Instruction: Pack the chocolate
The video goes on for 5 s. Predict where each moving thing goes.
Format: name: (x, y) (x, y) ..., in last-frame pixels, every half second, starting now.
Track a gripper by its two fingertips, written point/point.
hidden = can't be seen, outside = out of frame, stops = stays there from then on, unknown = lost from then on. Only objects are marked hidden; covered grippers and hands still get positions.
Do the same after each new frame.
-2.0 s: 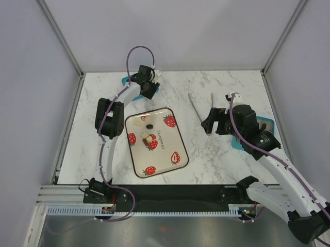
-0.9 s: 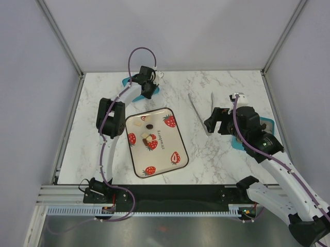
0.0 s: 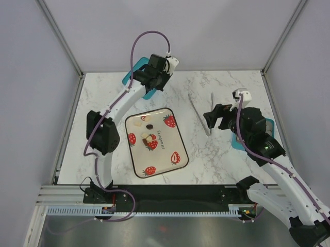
teal box lid: (143, 78) (153, 100) (163, 121) (161, 126) (156, 123) (162, 115) (173, 102) (176, 90) (175, 85) (183, 85) (184, 87)
robot's left gripper: (161, 85)/(161, 85) (174, 109)/(174, 109) (172, 124)/(172, 124) (171, 129)/(171, 129) (170, 130)/(170, 130) (152, 73)/(162, 77) (143, 87)/(152, 88) (149, 85)/(153, 86) (151, 88)/(154, 88) (160, 88)/(160, 88) (165, 89)/(164, 88)
robot's right gripper: (205, 114)/(220, 111) (200, 112)/(214, 98) (185, 122)/(190, 103) (177, 131)/(175, 116) (173, 124)/(173, 124) (176, 137)/(177, 136) (190, 117)/(190, 117) (189, 106)/(189, 105) (186, 101)/(186, 101) (196, 102)/(196, 102) (197, 104)/(197, 103)

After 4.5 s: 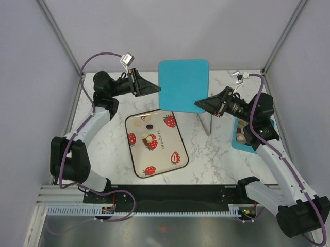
teal box lid: (184, 85) (184, 87) (204, 98) (229, 114) (239, 117) (249, 121) (251, 124) (247, 122) (243, 124) (240, 126) (239, 126)
teal chocolate box: (253, 134) (253, 134) (253, 134) (253, 134) (253, 134) (253, 134) (253, 134) (251, 133) (244, 132) (241, 131) (241, 131)
robot's left gripper: (161, 89)/(160, 88) (165, 89)/(164, 88) (182, 97)/(182, 97) (209, 112)/(209, 112) (222, 116)/(222, 115) (232, 117)/(232, 116) (235, 122)/(235, 121) (231, 119)/(232, 118) (227, 120)/(228, 120) (224, 122)/(225, 121) (218, 126)/(223, 123)
robot's right gripper: (196, 102)/(196, 102) (197, 103)/(197, 103) (210, 101)/(220, 103) (256, 114)/(273, 126) (265, 100)/(281, 111) (285, 119)/(291, 126) (280, 137)/(281, 140) (275, 133)/(276, 135) (263, 132)/(264, 134) stops

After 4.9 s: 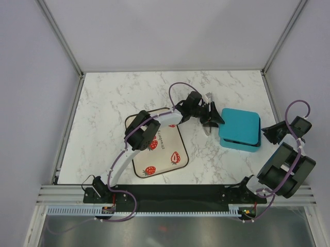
robot's left gripper: (218, 126)/(224, 123) (220, 125)/(223, 124) (223, 128)/(225, 127) (219, 128)/(226, 127) (224, 121)/(228, 120) (225, 123)/(227, 123) (228, 127)/(231, 127) (225, 121)/(232, 121) (222, 122)/(227, 122) (224, 124)/(226, 124) (221, 126)/(225, 126)
robot's right gripper: (263, 129)/(264, 133) (263, 129)/(265, 132) (263, 129)/(265, 132) (263, 127)/(264, 132) (264, 125)/(268, 132) (262, 121)/(267, 132) (260, 124)/(266, 133) (260, 123)/(266, 133) (257, 124)/(263, 133) (257, 128)/(262, 135) (258, 129)/(261, 134)

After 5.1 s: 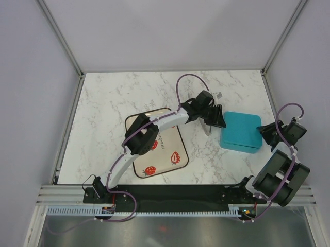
teal box lid: (242, 130) (241, 133) (241, 136) (240, 137) (240, 137) (240, 137) (240, 136) (240, 135) stops
teal chocolate box: (240, 133) (240, 136) (240, 139) (240, 139) (240, 139) (240, 139) (240, 138) stops
robot's left gripper: (221, 127)/(225, 127) (217, 131)/(224, 132) (215, 135)/(224, 135) (212, 137)/(221, 137) (212, 134)/(221, 135) (205, 137)/(214, 138) (200, 136)/(210, 136) (201, 134)/(210, 134) (206, 133)/(214, 133) (214, 130)/(222, 130) (215, 136)/(223, 136)
robot's right gripper: (258, 129)/(261, 133) (254, 131)/(259, 139) (255, 134)/(261, 147) (260, 139)/(265, 155) (257, 138)/(261, 155) (249, 143)/(251, 158) (248, 145)/(249, 158) (250, 144)/(250, 154) (250, 145)/(251, 152) (252, 143)/(253, 150) (249, 144)/(250, 154)

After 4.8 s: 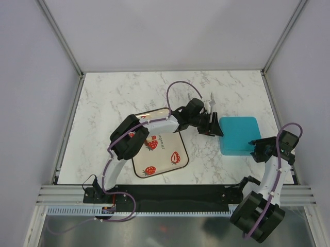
robot's left gripper: (215, 135)/(223, 135) (217, 138)/(225, 138) (214, 140)/(222, 140) (214, 134)/(221, 136) (202, 145)/(210, 147) (200, 145)/(207, 147) (198, 146)/(206, 147) (198, 145)/(206, 147) (215, 135)/(224, 137) (219, 136)/(226, 137) (219, 133)/(225, 134)
robot's right gripper: (250, 143)/(251, 152) (251, 147)/(251, 147) (251, 146)/(252, 150) (259, 122)/(260, 122) (235, 101)/(235, 101) (231, 108)/(231, 108) (232, 116)/(232, 116) (234, 116)/(237, 116) (261, 127)/(271, 139) (251, 135)/(259, 145) (251, 133)/(259, 142)

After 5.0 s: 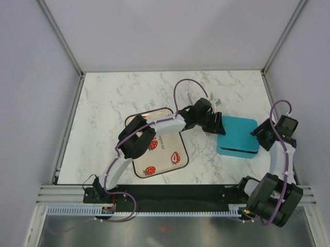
robot's left gripper: (219, 133)/(225, 134) (220, 130)/(227, 131) (217, 141)/(223, 142) (216, 141)/(222, 143) (220, 138)/(226, 139) (221, 135)/(226, 136) (219, 132)/(226, 133) (217, 135)/(222, 136) (219, 136)/(223, 136) (219, 134)/(223, 134) (220, 131)/(223, 131)
robot's right gripper: (251, 133)/(259, 142) (251, 134)/(259, 142) (255, 135)/(263, 144) (256, 132)/(264, 141) (254, 130)/(262, 138) (253, 129)/(260, 135) (252, 128)/(259, 134) (253, 126)/(259, 132) (253, 124)/(260, 130) (253, 123)/(258, 128) (254, 122)/(258, 126)

